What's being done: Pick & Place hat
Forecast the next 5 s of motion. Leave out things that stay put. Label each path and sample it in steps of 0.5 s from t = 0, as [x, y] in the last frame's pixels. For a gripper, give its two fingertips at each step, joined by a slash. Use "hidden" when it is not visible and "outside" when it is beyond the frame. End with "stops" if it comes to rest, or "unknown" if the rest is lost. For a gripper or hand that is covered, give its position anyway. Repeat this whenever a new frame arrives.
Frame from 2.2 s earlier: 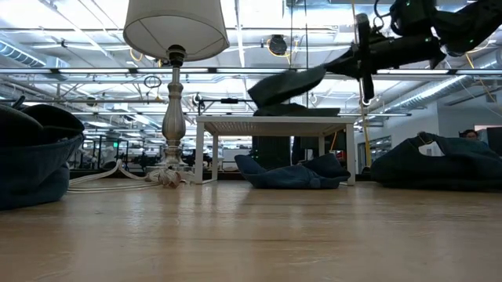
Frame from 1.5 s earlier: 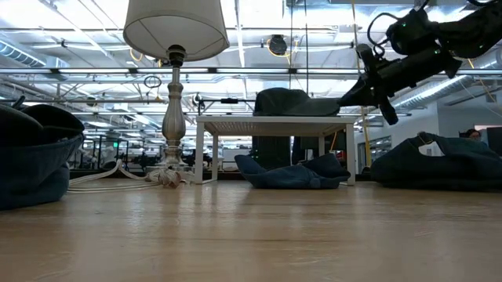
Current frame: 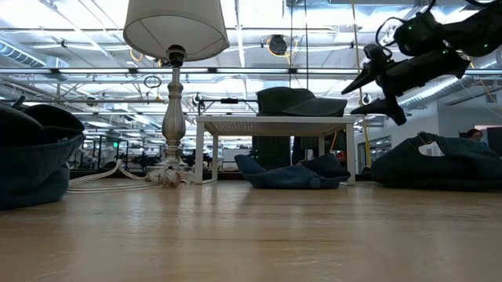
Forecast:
robot's right gripper: [341, 93]/[350, 112] [332, 93]/[339, 109] [335, 94]/[341, 110] [337, 64]/[340, 80] [300, 50]/[302, 63] [267, 61]/[268, 71] [281, 84]/[282, 95] [282, 57]/[282, 70] outside outside outside

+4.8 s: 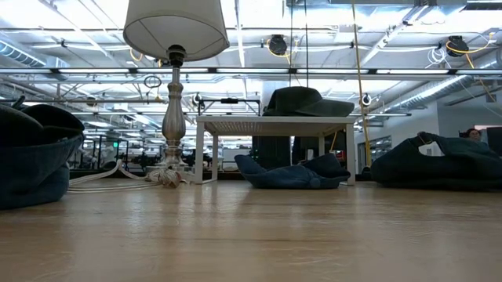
olive green cap: [33, 137] [33, 137] [33, 137] [33, 137] [33, 137] [33, 136] [32, 135] [32, 135] [31, 130] [30, 101] [59, 70]
blue denim cap: [33, 169] [33, 169] [33, 169] [33, 169] [33, 169] [33, 168] [34, 168] [34, 168] [35, 168] [38, 170] [60, 168]

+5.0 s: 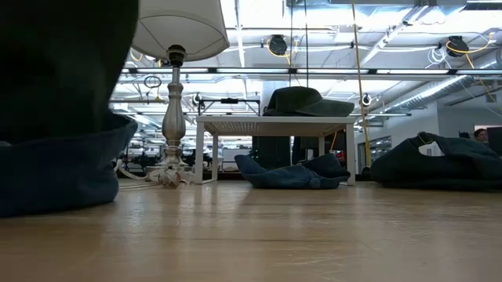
olive green cap: [59, 70] [161, 20] hidden hidden hidden hidden hidden hidden hidden hidden hidden
blue denim cap: [60, 168] [102, 166] stops

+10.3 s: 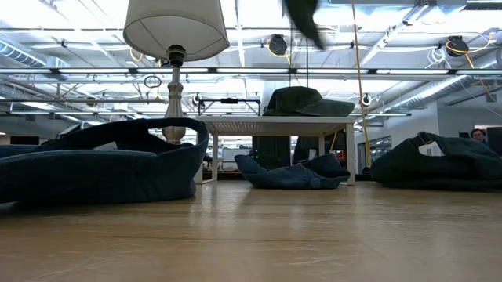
olive green cap: [303, 11] [315, 22] [293, 41] [331, 39] [322, 62] [314, 81] [312, 90] [308, 93] stops
robot's right gripper: outside outside [308, 5]/[308, 5] outside [310, 37]/[310, 37] [290, 50]/[290, 50] [276, 70]/[276, 70] [268, 75]/[269, 75] [275, 57]/[287, 65] [291, 43]/[301, 49] [325, 6]/[335, 21]

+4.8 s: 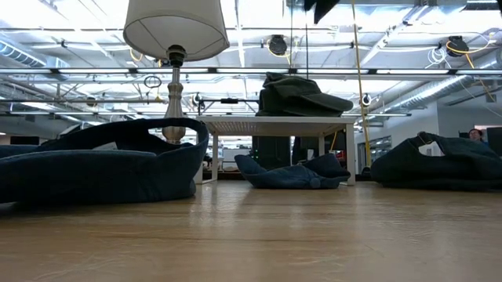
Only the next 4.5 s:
blue denim cap: [449, 157] [449, 157] [449, 157] [449, 157] [449, 157] [449, 158] [451, 156] [455, 126] [448, 42] [421, 12]
dark green cap: [436, 164] [436, 164] [436, 164] [436, 164] [436, 164] [437, 165] [442, 165] [457, 147] [449, 63] [422, 26]
robot's right gripper: [304, 17]/[314, 29] [392, 23]/[405, 35] [424, 70]/[449, 72] [425, 93]/[451, 89] [422, 126]/[447, 124] [434, 168]/[462, 168] [449, 169]/[451, 169] [452, 107]/[453, 107] [450, 23]/[451, 23] outside

